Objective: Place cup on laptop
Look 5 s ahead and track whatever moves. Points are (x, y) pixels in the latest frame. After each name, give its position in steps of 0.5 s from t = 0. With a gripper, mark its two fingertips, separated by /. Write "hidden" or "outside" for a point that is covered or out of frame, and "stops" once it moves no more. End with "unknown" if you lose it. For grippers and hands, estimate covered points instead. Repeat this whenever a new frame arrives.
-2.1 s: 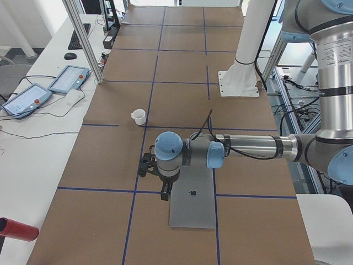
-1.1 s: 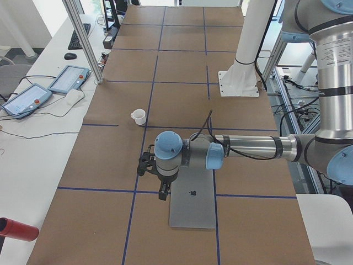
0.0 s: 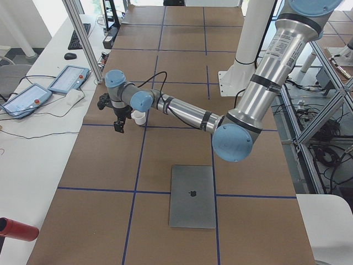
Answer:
small white cup: (139, 117) (139, 117) (140, 118) (140, 118) (141, 119) (144, 118) (143, 117) (137, 116) (131, 114) (145, 135) (162, 159)
black robot gripper: (119, 132)/(121, 128) (121, 120)/(122, 116) (124, 120)/(126, 116) (128, 121)/(130, 118) (132, 123)/(133, 119) (134, 122)/(135, 119) (133, 120)/(133, 118) (126, 119)/(126, 117) (119, 118)/(120, 115) (133, 140)/(133, 138) (148, 165)/(148, 162)

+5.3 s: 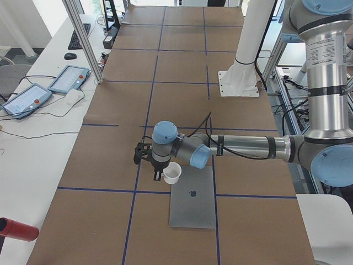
small white cup: (172, 173) (177, 179) (183, 185) (188, 191) stops
black robot gripper: (157, 180)/(158, 177) (163, 186)/(164, 183) (170, 192)/(170, 189) (176, 198)/(177, 196) (176, 201)/(177, 196) (175, 201)/(176, 194) (169, 197)/(170, 190) (167, 199)/(168, 192) (167, 205)/(169, 198) (168, 212)/(169, 204) (168, 215)/(169, 206)

